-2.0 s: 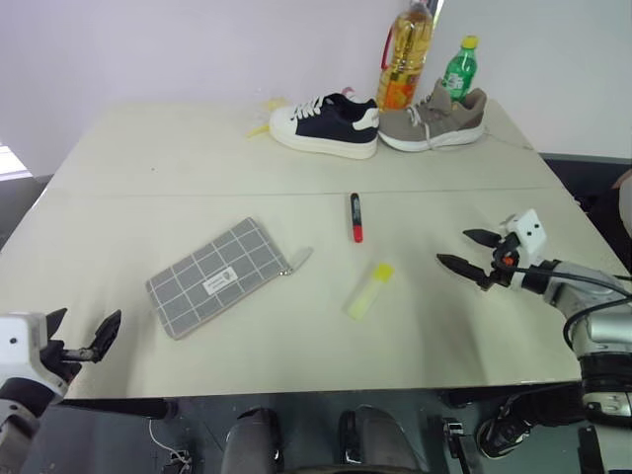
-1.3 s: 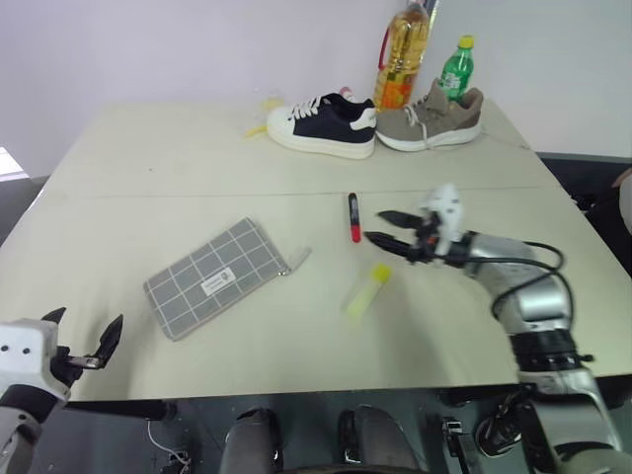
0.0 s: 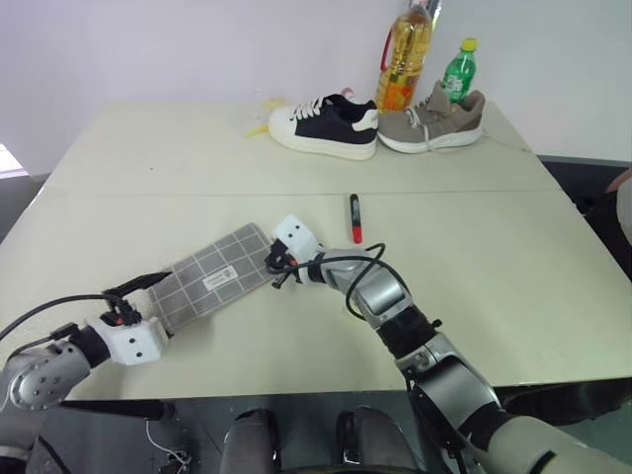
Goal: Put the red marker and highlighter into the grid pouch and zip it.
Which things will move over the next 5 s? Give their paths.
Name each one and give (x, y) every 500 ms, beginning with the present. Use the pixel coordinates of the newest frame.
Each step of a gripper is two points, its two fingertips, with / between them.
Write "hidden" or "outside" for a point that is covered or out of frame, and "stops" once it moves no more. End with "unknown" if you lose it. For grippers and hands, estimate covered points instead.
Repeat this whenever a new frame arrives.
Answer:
gray grid pouch: (213, 276) (213, 268) (253, 237) (264, 237) (274, 231) (308, 219) (304, 203) (259, 198) (256, 200) (265, 205) (274, 209)
red and black marker: (355, 217) (355, 217) (355, 217) hidden hidden (355, 217) (355, 217) (355, 217) (353, 215) (354, 185) (334, 189)
left gripper: (173, 272)/(193, 314) (188, 291)/(186, 297) (221, 263)/(226, 269) (230, 262)/(236, 269) (252, 265)/(257, 272) (278, 243)/(283, 246) (269, 238)/(274, 243) (224, 229)/(230, 235) (221, 231)/(227, 237) (227, 235)/(233, 242) (236, 237)/(243, 244)
right gripper: (266, 265)/(268, 259) (271, 259)/(273, 251) (334, 218)/(348, 197) (311, 220)/(319, 211) (302, 227)/(305, 222) (286, 247)/(288, 242) (271, 278)/(276, 247) (338, 223)/(352, 201) (349, 228)/(352, 202) (353, 189)/(357, 183) (347, 199)/(352, 189)

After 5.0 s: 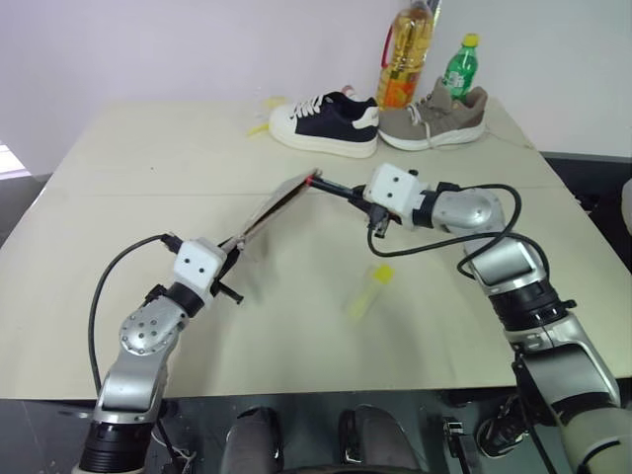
gray grid pouch: (274, 209) (283, 219) (294, 232) (298, 235) (302, 235) (300, 237) (301, 235) (303, 232) (308, 233) (311, 234) (316, 228)
red and black marker: (334, 189) (330, 203) (326, 222) (323, 228) (329, 230) (327, 233) (329, 226) (330, 221) (332, 219) hidden hidden
yellow highlighter: (368, 290) (368, 290) (368, 290) (368, 290) (368, 290) (370, 289) (363, 251) (351, 229) (323, 238) (313, 238) (321, 227)
left gripper: (236, 237)/(243, 244) (242, 243)/(248, 250) (251, 250)/(255, 257) (254, 253)/(258, 260) (259, 253)/(263, 260) (258, 256)/(262, 263) (259, 253)/(263, 260) (261, 252)/(265, 260) (268, 256)/(272, 264) (271, 257)/(275, 265) (276, 249)/(280, 257)
right gripper: (347, 199)/(352, 189) (340, 213)/(343, 188) (333, 231)/(332, 187) (391, 291)/(386, 247) (380, 313)/(358, 274) (373, 297)/(366, 281) (364, 259)/(361, 241) (350, 237)/(350, 218) (323, 246)/(321, 228) (321, 247)/(314, 205) (323, 244)/(322, 196)

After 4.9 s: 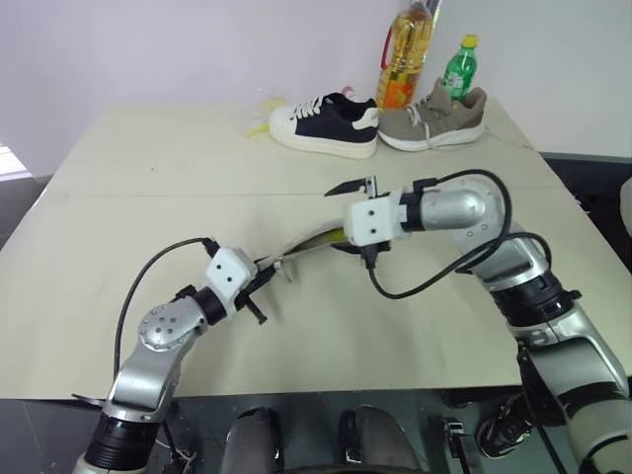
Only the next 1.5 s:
gray grid pouch: (314, 238) (326, 190) (331, 196) (309, 215)
yellow highlighter: (320, 240) (327, 175) (335, 182) hidden
left gripper: (273, 257)/(276, 265) (290, 219)/(295, 224) (295, 221)/(300, 226) (275, 237)/(278, 241)
right gripper: (330, 245)/(324, 196) (296, 242)/(312, 198) (301, 229)/(306, 222) (381, 170)/(384, 165)

